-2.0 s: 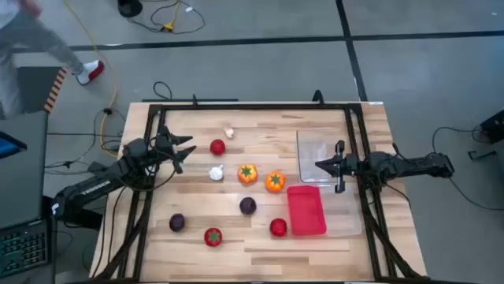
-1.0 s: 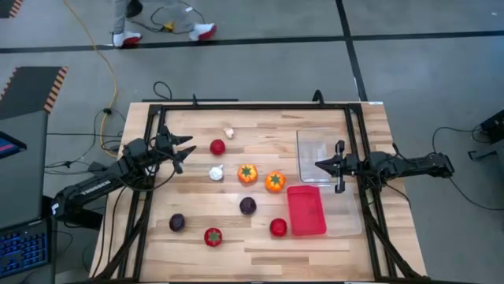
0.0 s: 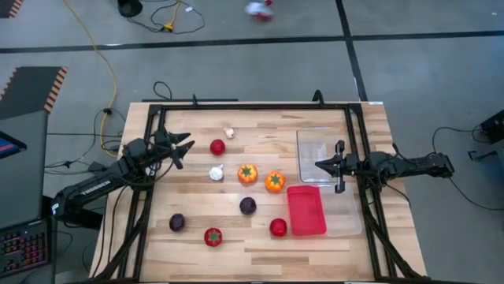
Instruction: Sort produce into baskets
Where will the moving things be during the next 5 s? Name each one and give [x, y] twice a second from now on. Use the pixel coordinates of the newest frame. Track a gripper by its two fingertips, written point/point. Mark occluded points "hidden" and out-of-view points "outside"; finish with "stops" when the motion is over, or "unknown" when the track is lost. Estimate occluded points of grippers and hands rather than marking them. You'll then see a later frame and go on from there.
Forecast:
red apple: [217, 147] [217, 147] [217, 147] [217, 147] [217, 147] [218, 147] [219, 148] [220, 149] [224, 150] [257, 136] [283, 140]
robot's left gripper: [191, 135]/[195, 141] [185, 128]/[191, 134] [189, 125]/[194, 131] [215, 132]/[220, 140] [217, 131]/[226, 143] [214, 139]/[224, 151] [218, 144]/[227, 158] [220, 144]/[228, 157] [226, 148]/[231, 157] [262, 131]/[266, 143] [288, 134]/[293, 147]

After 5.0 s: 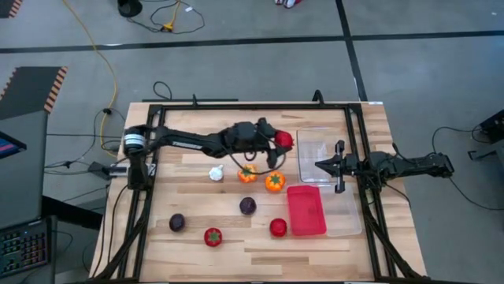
red apple: [283, 140] [302, 146] [311, 153] [315, 163] stops
large white garlic bulb: [217, 173] [217, 173] [217, 173] [217, 173] [217, 173] [217, 173] [217, 173] [217, 173] [217, 173] hidden [265, 147]
robot's left gripper: [288, 134]/[293, 147] [311, 143]/[314, 156] [314, 143]/[315, 158] [313, 138]/[311, 156] [280, 118]/[281, 139] [233, 138]/[235, 156] [215, 152]/[219, 171] [214, 160]/[218, 178] [216, 165]/[218, 175] [228, 164]/[230, 172] [269, 143]/[271, 152]

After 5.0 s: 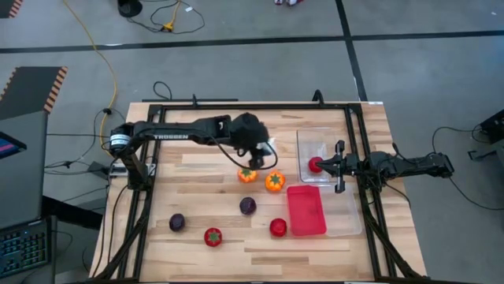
large white garlic bulb: [265, 147] [274, 161] [283, 176] [298, 195] [304, 202] stops
robot's left gripper: [269, 143]/[271, 152] [283, 143]/[285, 153] [287, 171]/[288, 182] [302, 197]/[302, 207] [306, 197]/[306, 210] [305, 191]/[306, 209] [293, 172]/[294, 191] [268, 151]/[271, 170] [247, 140]/[251, 158] [241, 144]/[245, 161] [239, 145]/[242, 162]
robot's right gripper: [316, 164]/[316, 162] [316, 164]/[316, 162] [316, 164]/[316, 162] [316, 164]/[316, 162] [316, 164]/[316, 162] [316, 166]/[316, 160] [316, 170]/[316, 154] [319, 165]/[320, 148] [302, 167]/[304, 148] [281, 170]/[283, 151] [268, 177]/[269, 155]

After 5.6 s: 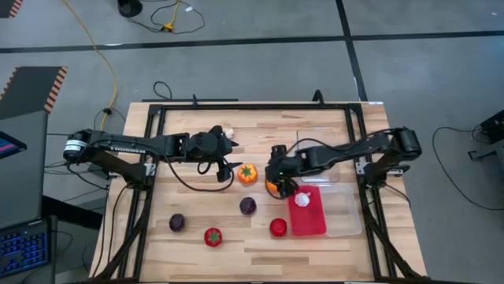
orange bell pepper: [275, 181] [275, 181] [275, 181] [275, 181] [274, 181] [274, 181] [276, 177] [278, 173] [288, 165] [303, 154] [320, 145]
robot's left gripper: [239, 145]/[242, 162] [238, 146]/[242, 163] [238, 147]/[242, 164] [238, 149]/[241, 166] [238, 148]/[240, 165] [225, 140]/[228, 157] [217, 139]/[221, 156] [223, 145]/[227, 162] stops
robot's right gripper: [271, 182]/[268, 163] [276, 184]/[271, 165] [276, 188]/[271, 169] [275, 190]/[270, 172] [275, 190]/[272, 173] [274, 189]/[272, 174] [272, 188]/[271, 172] [278, 184]/[276, 168] [287, 176]/[285, 160] [296, 161]/[298, 144] [317, 150]/[324, 135]

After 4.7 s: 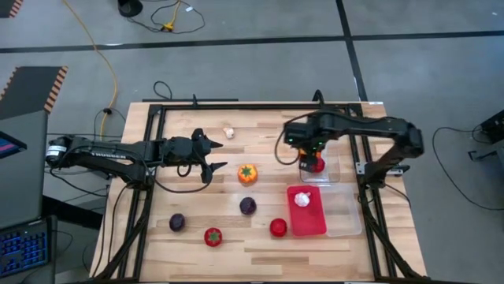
orange bell pepper: [310, 149] [323, 142] [320, 143] [313, 147] stops
small beige garlic: [229, 133] [229, 133] [229, 133] [229, 133] [229, 133] hidden hidden hidden hidden [263, 140] [278, 171]
robot's left gripper: [223, 146]/[227, 162] [223, 146]/[227, 162] [223, 146]/[227, 162] [224, 146]/[228, 162] [224, 119]/[233, 132] [231, 119]/[239, 131] [228, 125]/[236, 136] [227, 128]/[233, 137] [230, 132]/[233, 136] [258, 138]/[260, 142] [283, 172]/[283, 178]
robot's right gripper: [307, 158]/[312, 142] [320, 148]/[327, 132] [321, 148]/[328, 131] [321, 149]/[329, 131] [320, 149]/[328, 131] [317, 146]/[325, 128] [297, 149]/[304, 130] [290, 154]/[296, 134] [290, 155]/[296, 135] [294, 155]/[300, 135] [301, 150]/[307, 129]

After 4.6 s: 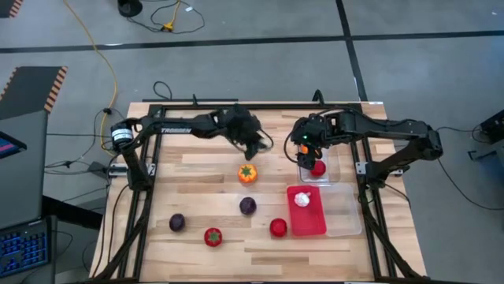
small beige garlic: [263, 140] [282, 179] [298, 202] [297, 215] [296, 225] [296, 225] [296, 225] [296, 225] hidden hidden hidden
robot's left gripper: [265, 142]/[267, 147] [285, 177]/[284, 184] [300, 198]/[299, 208] [302, 197]/[300, 211] [288, 183]/[285, 197] [248, 153]/[250, 167] [223, 151]/[226, 164] [222, 153]/[225, 165] [222, 155]/[225, 168] stops
robot's right gripper: [296, 155]/[301, 134] [302, 149]/[308, 129] [301, 149]/[307, 129] [301, 150]/[307, 129] [301, 156]/[305, 135] [299, 163]/[302, 141] [288, 173]/[291, 150] [283, 196]/[286, 174] [274, 227]/[274, 204] [274, 238]/[274, 215] [277, 237]/[276, 215]

